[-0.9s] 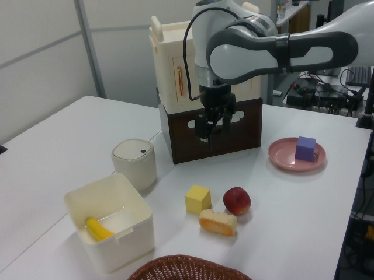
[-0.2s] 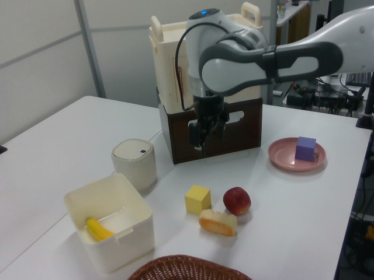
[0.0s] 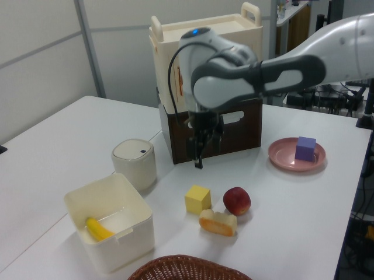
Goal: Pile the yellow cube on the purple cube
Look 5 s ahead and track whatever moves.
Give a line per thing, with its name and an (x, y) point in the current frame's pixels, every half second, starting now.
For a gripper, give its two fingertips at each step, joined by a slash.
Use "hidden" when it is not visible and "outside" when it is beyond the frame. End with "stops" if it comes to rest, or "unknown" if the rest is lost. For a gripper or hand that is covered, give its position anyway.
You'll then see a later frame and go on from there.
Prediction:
yellow cube: (198, 200) (198, 200) (198, 200) (198, 200) (197, 196) (237, 151) (290, 126) (307, 132) (311, 134) stops
gripper: (216, 150)/(200, 166) (214, 179)/(200, 197) (211, 184)/(198, 202) (208, 185)/(195, 203) (203, 191)/(195, 202) (238, 144)/(232, 154) (297, 119)/(296, 128) (313, 118)/(313, 128) (311, 114)/(310, 127) (257, 119)/(247, 133) (221, 139)/(203, 156)

